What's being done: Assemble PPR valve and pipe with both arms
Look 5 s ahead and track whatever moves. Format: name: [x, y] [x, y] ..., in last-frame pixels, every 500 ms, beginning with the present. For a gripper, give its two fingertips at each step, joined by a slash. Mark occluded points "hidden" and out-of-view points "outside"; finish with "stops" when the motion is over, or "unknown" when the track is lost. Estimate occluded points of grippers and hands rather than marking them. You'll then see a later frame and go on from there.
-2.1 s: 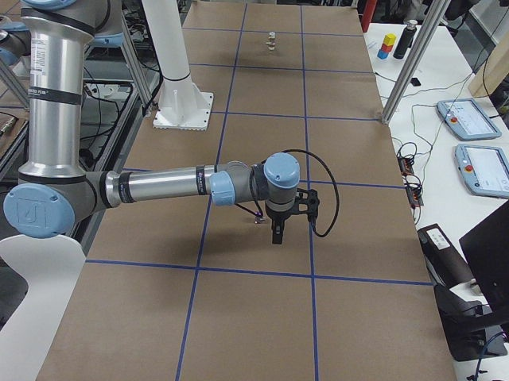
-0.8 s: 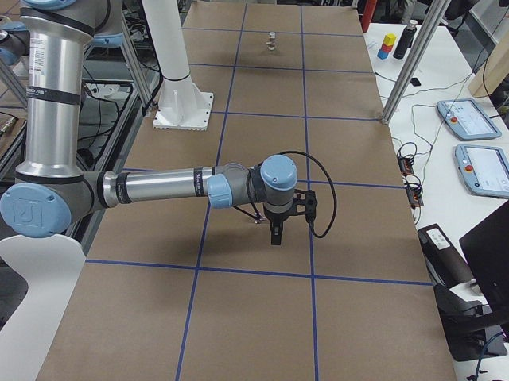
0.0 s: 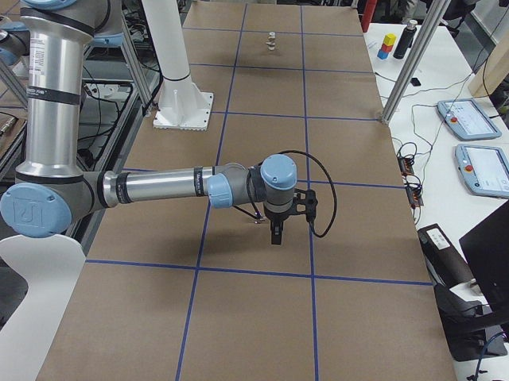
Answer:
robot's left gripper: outside outside/[281, 3] [280, 12]/[279, 19] [279, 21]/[277, 29] [277, 26]/[274, 34] [274, 30]/[271, 37] [274, 32]/[271, 38] [273, 33]/[270, 38] [272, 34]/[270, 39] [272, 36]/[270, 38] [275, 36]/[274, 39]

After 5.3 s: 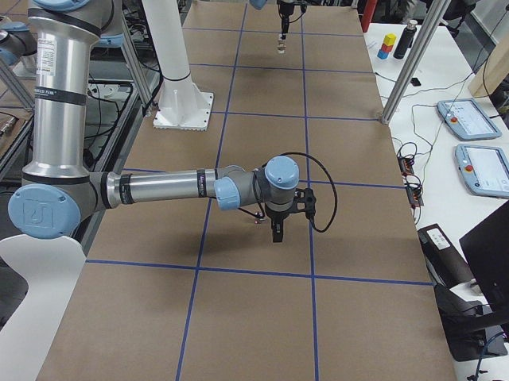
white PPR valve: [282, 44] [286, 64] [291, 84] [296, 104] [296, 107] stops
robot's left gripper: [281, 39]/[281, 41] [283, 56]/[285, 59] [291, 81]/[294, 86] [295, 98]/[298, 102] [294, 102]/[298, 106] [294, 102]/[298, 106] [294, 102]/[298, 106] [294, 102]/[298, 106] [294, 102]/[297, 107] [292, 99]/[299, 106] [282, 81]/[287, 87]

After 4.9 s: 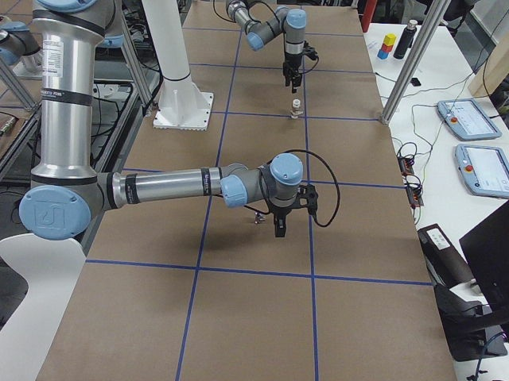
small metal pipe fitting: [259, 218] [259, 218] [259, 218] [259, 218] [259, 218] [259, 218] [260, 218] [263, 214] [274, 198] [295, 167] [306, 126]
robot's left gripper: [286, 88]/[292, 94] [272, 65]/[276, 70] [267, 53]/[269, 59] [266, 50]/[268, 56] [267, 49]/[268, 56] [267, 49]/[269, 56] [267, 50]/[269, 56] [267, 50]/[269, 56] [268, 49]/[269, 55] [272, 44]/[272, 50] [275, 37]/[275, 45]
robot's right gripper: [276, 209]/[278, 233] [276, 199]/[278, 221] [265, 204]/[266, 226] [261, 204]/[262, 226] [258, 205]/[258, 225] [258, 208]/[259, 223] [258, 211]/[258, 222] [259, 212]/[259, 219] [270, 197]/[270, 204] [293, 162]/[293, 168] [305, 121]/[304, 127]

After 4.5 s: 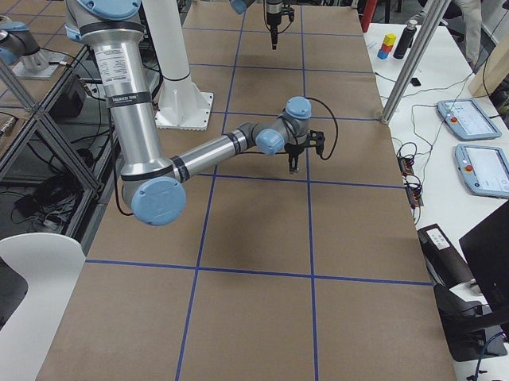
small metal pipe fitting: [294, 170] [305, 129] [310, 106] [310, 95] [306, 94] [302, 93] [300, 94] [299, 95] stops
robot's left gripper: [271, 44]/[272, 51] [275, 38]/[275, 45] [279, 30]/[277, 39] stops
robot's right gripper: [291, 166]/[291, 171] [304, 124]/[303, 129] [312, 98]/[311, 103] [308, 88]/[306, 93] [302, 87]/[301, 91] [301, 89]/[300, 93] [299, 91]/[298, 95] stops

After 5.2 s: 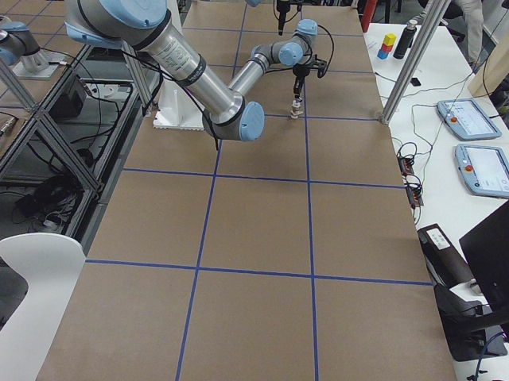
robot's left gripper: [280, 28]/[278, 36] [280, 28]/[278, 36] [280, 28]/[278, 36] [280, 28]/[278, 36] [280, 28]/[278, 36] [280, 28]/[278, 36] [280, 28]/[278, 37] [280, 28]/[278, 37] [280, 28]/[278, 36] [281, 25]/[280, 33] [284, 11]/[281, 19]
robot's right gripper: [298, 95]/[296, 99] [297, 96]/[296, 100] [296, 97]/[295, 100] [296, 97]/[295, 101] [297, 96]/[295, 102] [297, 95]/[295, 102] [297, 92]/[295, 100] [295, 92]/[291, 104] [290, 115]/[287, 130] [293, 158]/[293, 176] [289, 187]/[291, 208]

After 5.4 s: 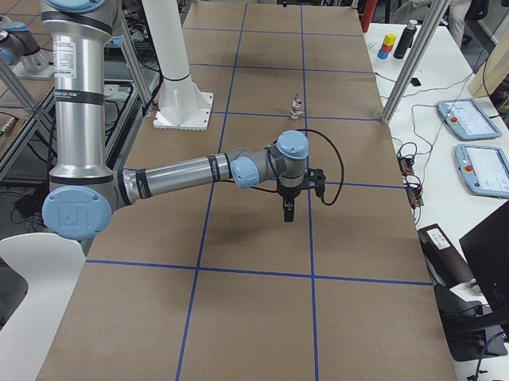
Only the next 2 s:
robot's right gripper: [287, 199]/[288, 221] [284, 209]/[283, 233] [281, 215]/[280, 238] stops

